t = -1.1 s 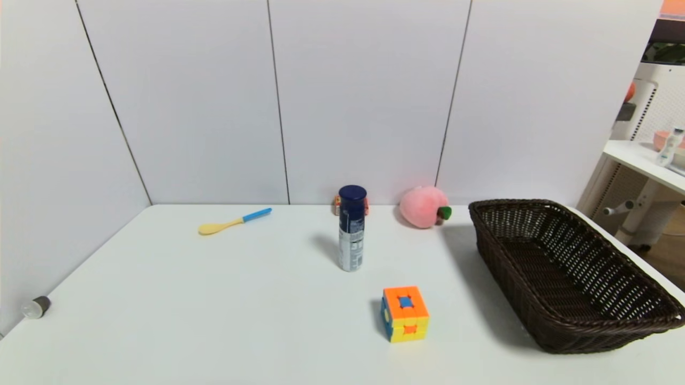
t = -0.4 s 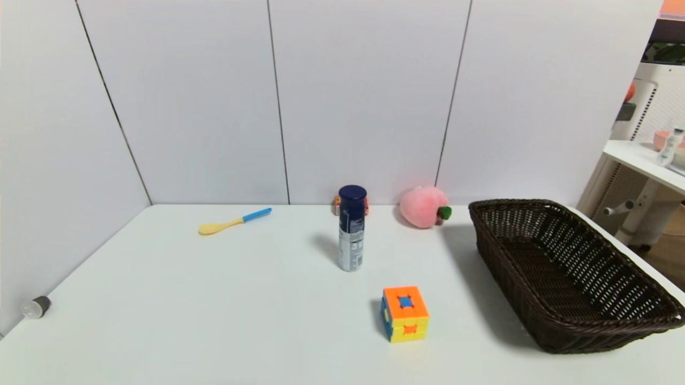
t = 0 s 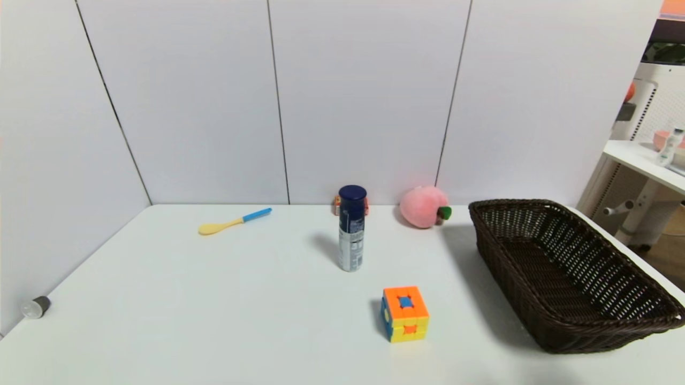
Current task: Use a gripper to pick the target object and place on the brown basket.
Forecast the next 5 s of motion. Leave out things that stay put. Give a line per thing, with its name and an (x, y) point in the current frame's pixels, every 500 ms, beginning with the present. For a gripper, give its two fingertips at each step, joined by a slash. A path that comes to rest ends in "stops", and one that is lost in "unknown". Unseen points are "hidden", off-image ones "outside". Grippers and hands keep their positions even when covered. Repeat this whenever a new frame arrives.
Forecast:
robot's right gripper: outside (524, 198)/(560, 151) (453, 222)/(484, 185) (415, 234)/(445, 201) (364, 215)/(395, 190) (334, 211)/(366, 192) (327, 207)/(360, 190) (328, 205)/(361, 190) (329, 201)/(360, 187) (336, 199)/(351, 192) (343, 187)/(356, 181)

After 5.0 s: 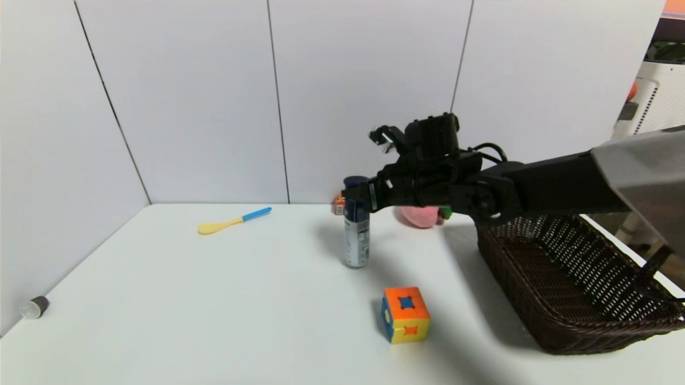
blue and silver spray can: (356, 221) (408, 164) (495, 132) (532, 178) (535, 216) (542, 232) stops
robot's right gripper: (343, 187)/(356, 181) (399, 123)/(413, 119) (493, 86)/(511, 83) (522, 140)/(540, 137) (527, 186)/(544, 183) (529, 199)/(555, 195) (535, 199)/(574, 194) (567, 228)/(616, 221) (637, 316)/outside outside outside

